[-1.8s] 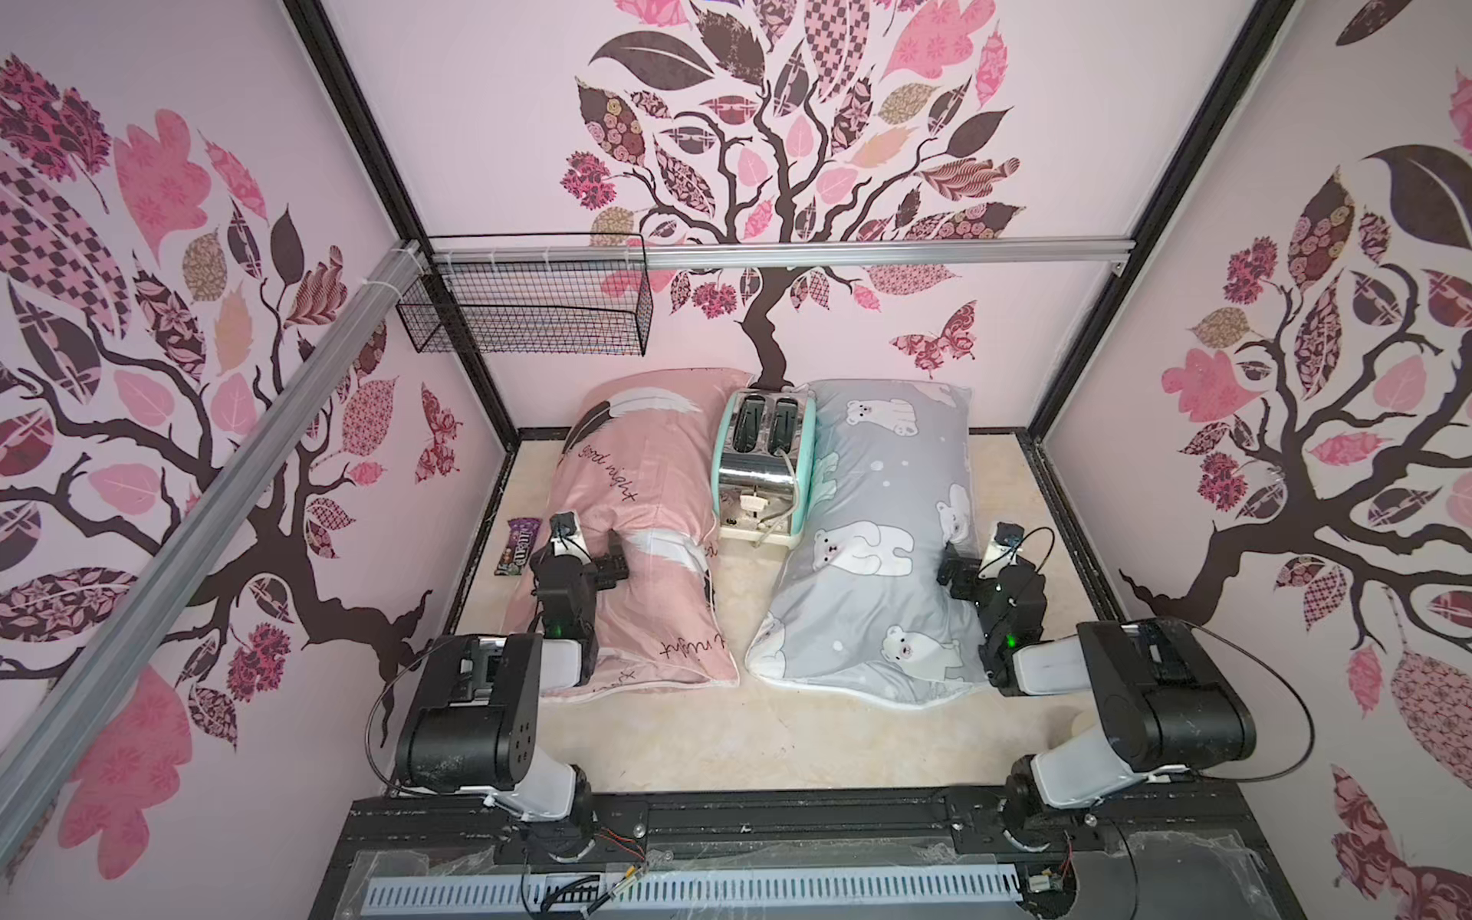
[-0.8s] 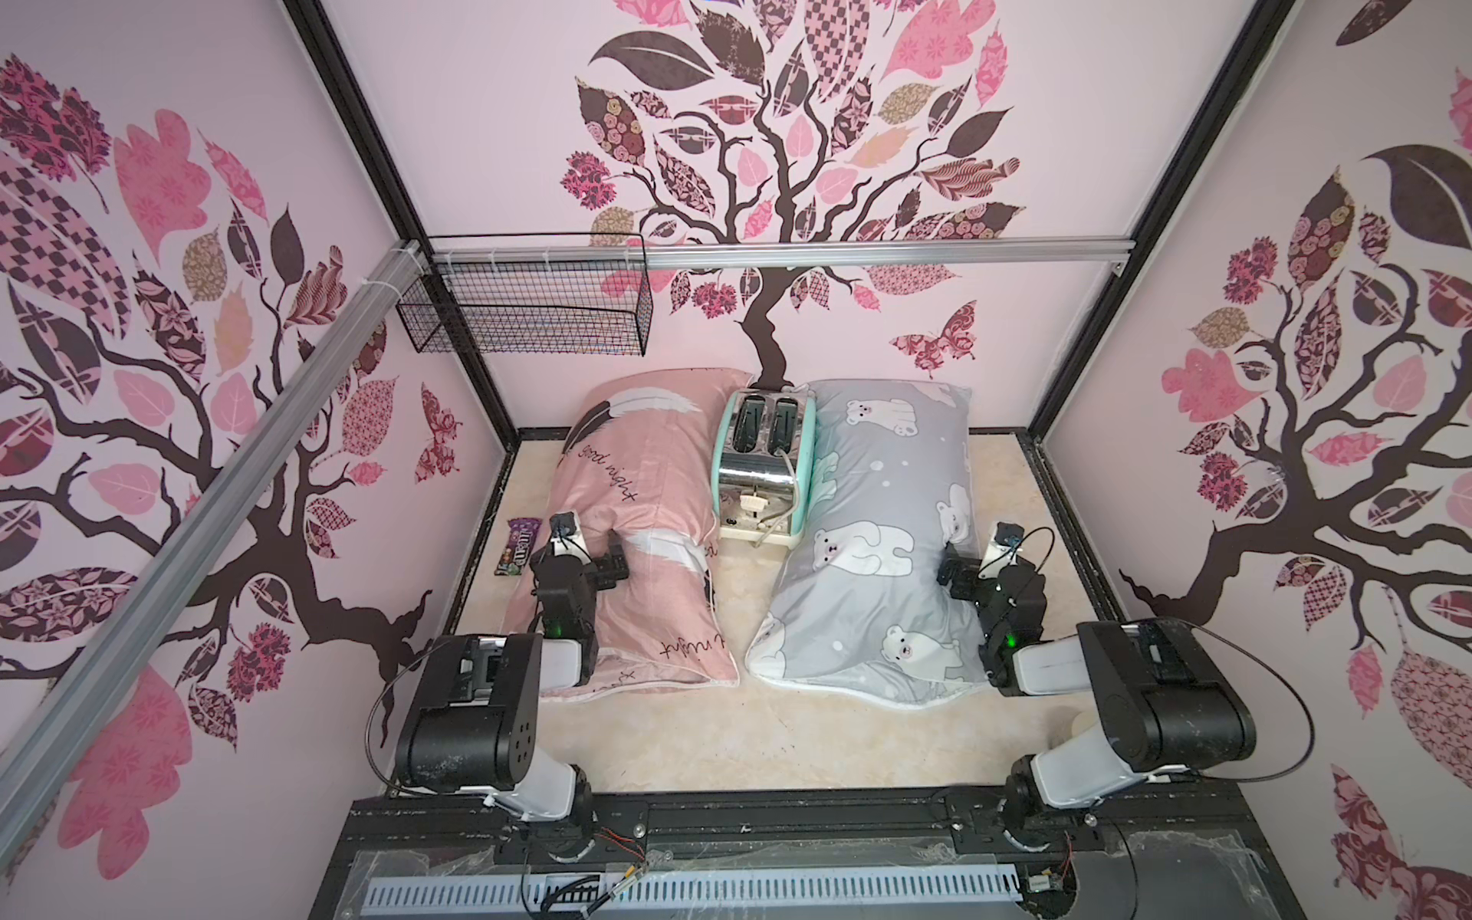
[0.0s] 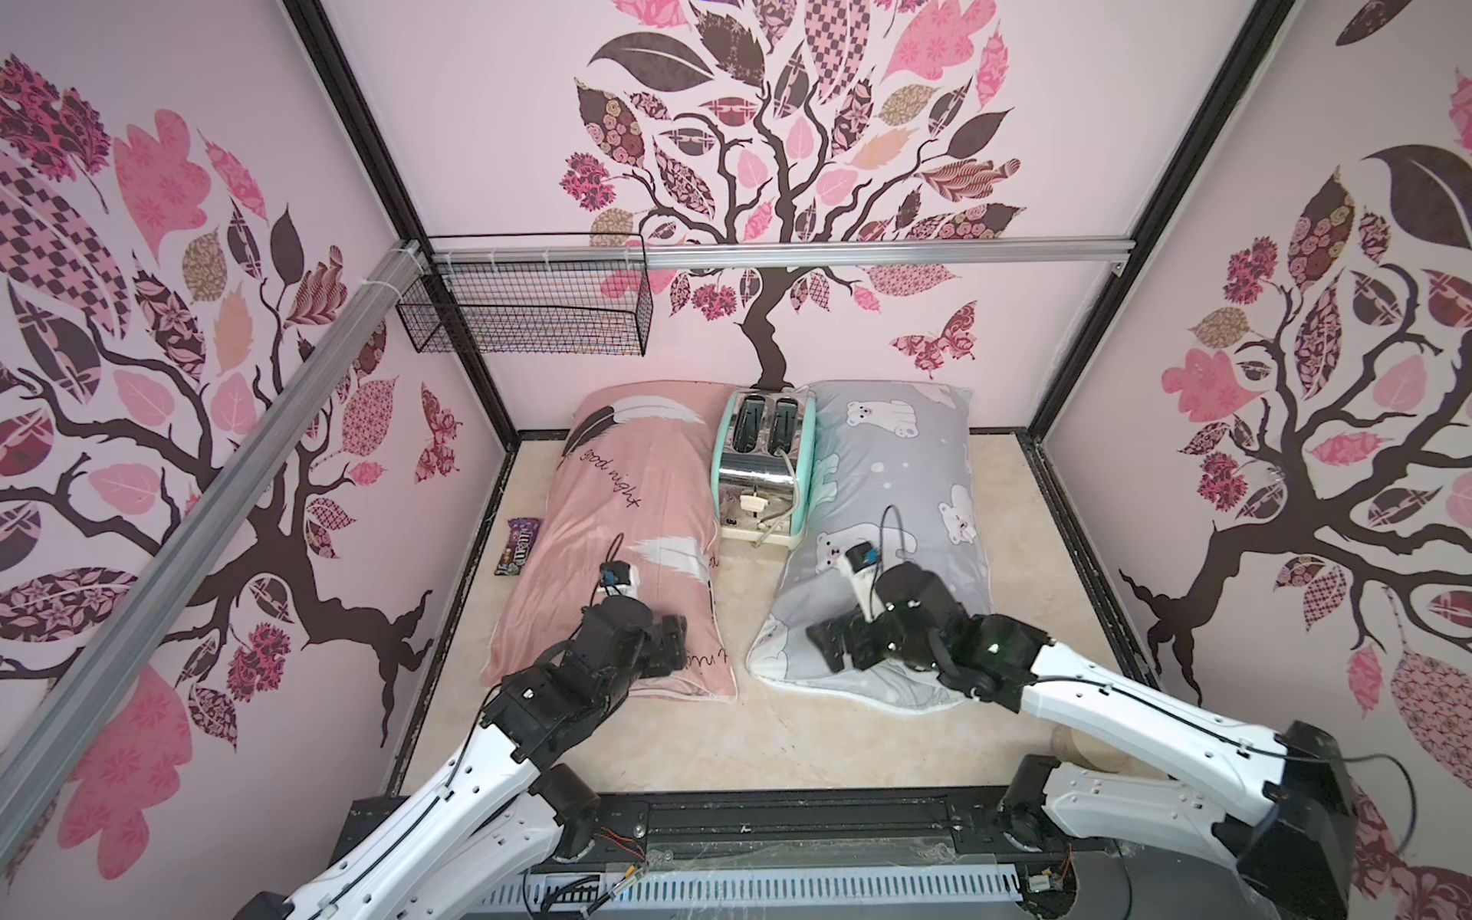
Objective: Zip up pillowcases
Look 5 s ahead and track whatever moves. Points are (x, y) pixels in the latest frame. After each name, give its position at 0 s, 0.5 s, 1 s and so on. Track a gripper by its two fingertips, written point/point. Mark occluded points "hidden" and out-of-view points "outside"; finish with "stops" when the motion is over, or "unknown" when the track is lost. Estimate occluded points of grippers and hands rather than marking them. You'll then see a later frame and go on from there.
robot's left gripper: (635, 627)/(684, 622) (687, 701)/(712, 692) (685, 685)/(700, 676) (686, 683)/(694, 677) (686, 687)/(690, 684) (691, 683)/(692, 682) (690, 684)/(690, 684) (693, 685)/(696, 682) (723, 662)/(732, 654) (737, 648)/(744, 639) (732, 653)/(736, 647)
robot's right gripper: (806, 633)/(853, 606) (737, 709)/(752, 703) (731, 687)/(750, 686) (714, 681)/(733, 682) (727, 678)/(727, 678) (732, 683)/(750, 686) (720, 682)/(734, 687) (731, 678)/(732, 678) (757, 639)/(758, 638) stops

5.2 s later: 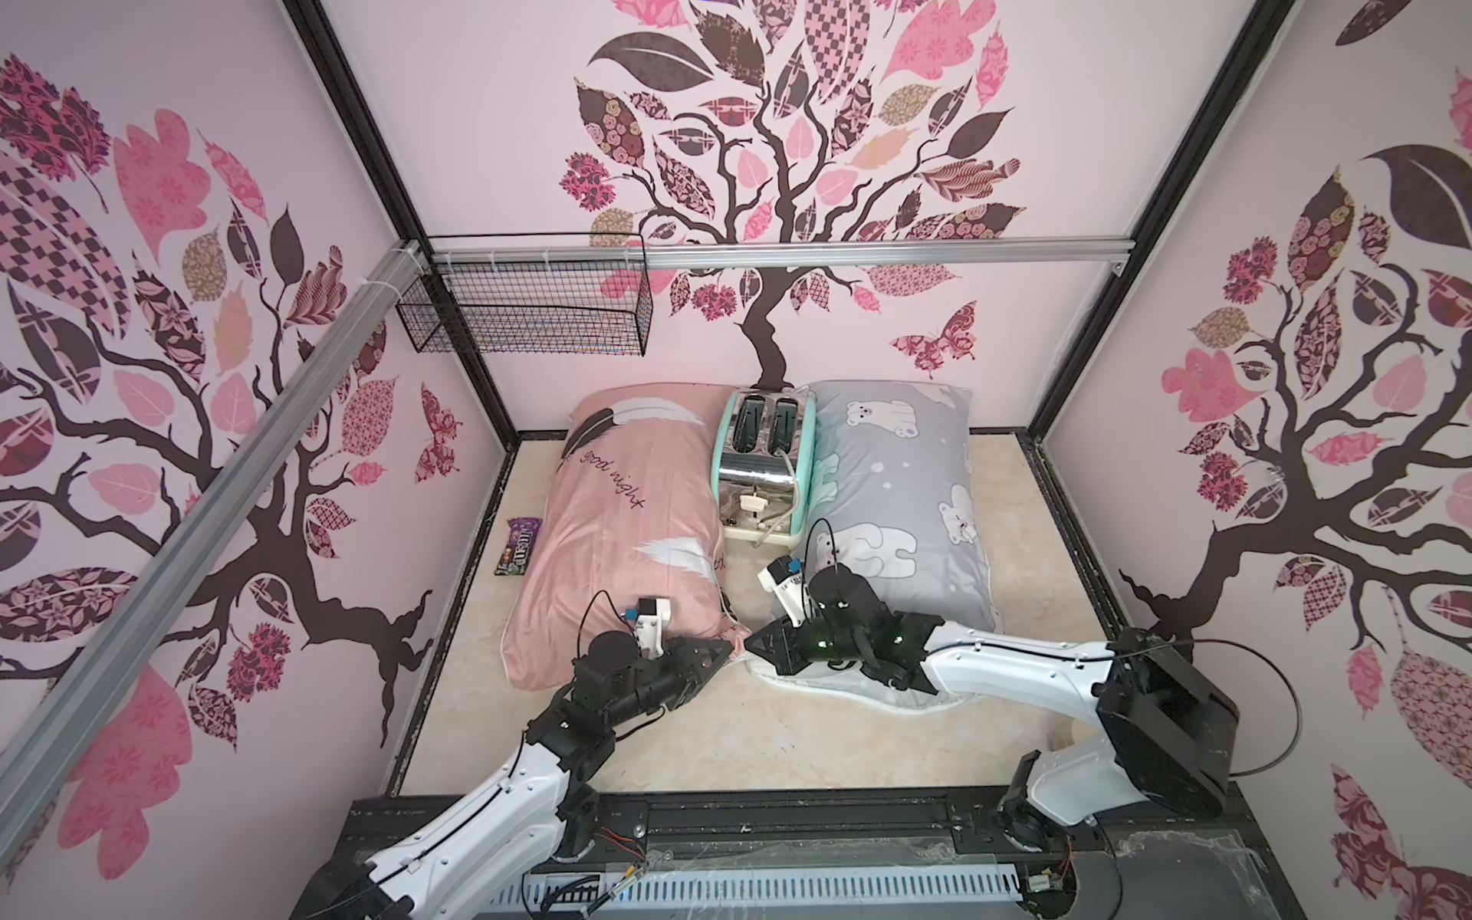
robot's left gripper: (729, 653)/(733, 648) (705, 671)/(722, 660) (734, 657)/(741, 653) stops

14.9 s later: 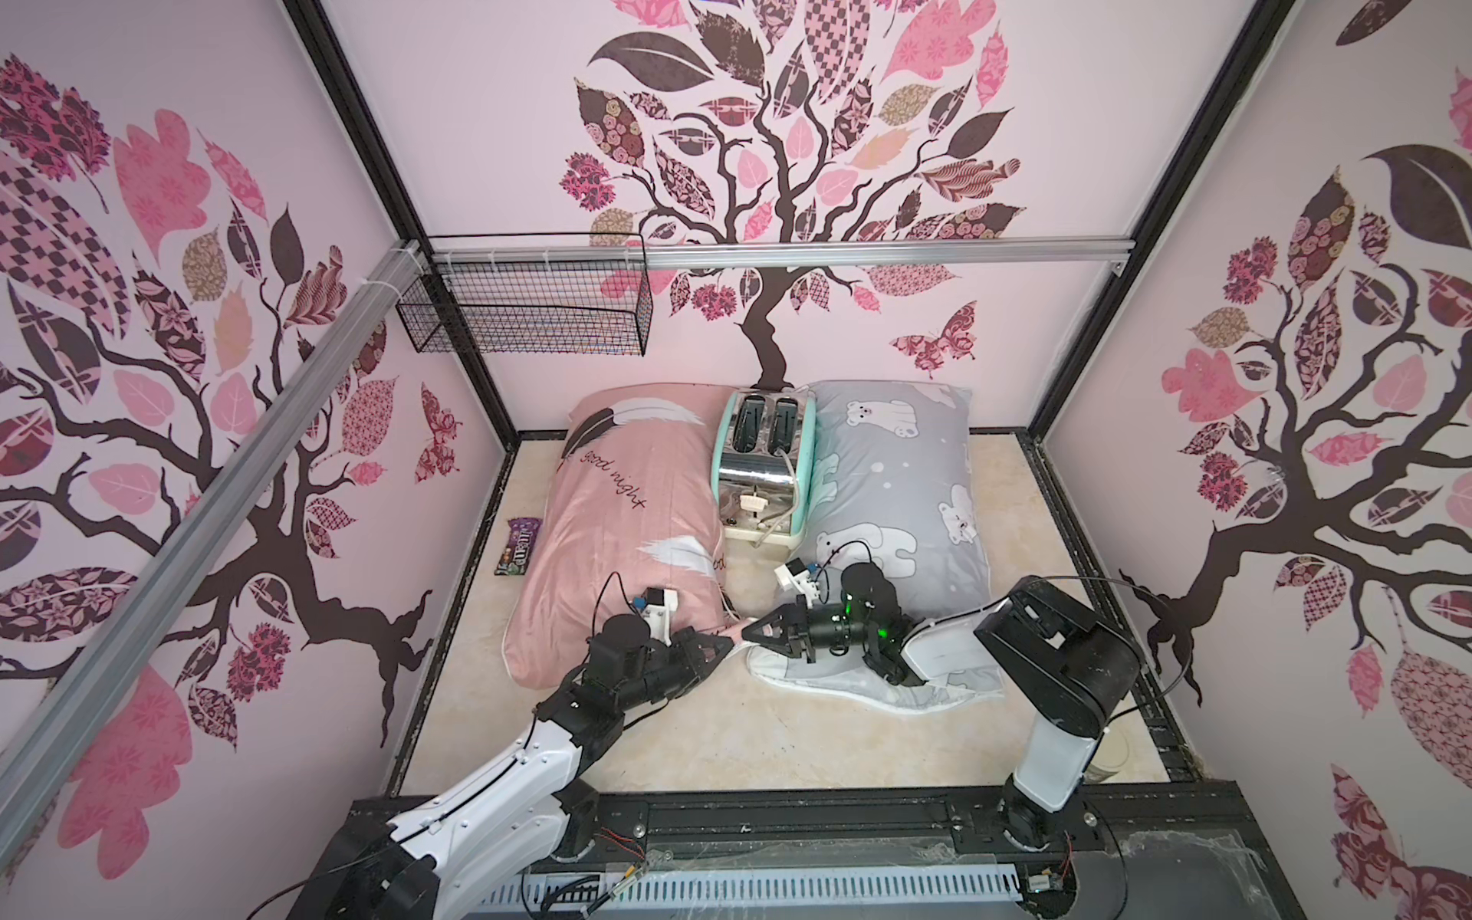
robot's right gripper: (747, 633)/(747, 634) (741, 621)/(741, 621) (758, 597)/(777, 601) (722, 655)/(750, 638) (726, 646)/(740, 642) (725, 646)/(725, 646) (726, 642)/(726, 642) stops

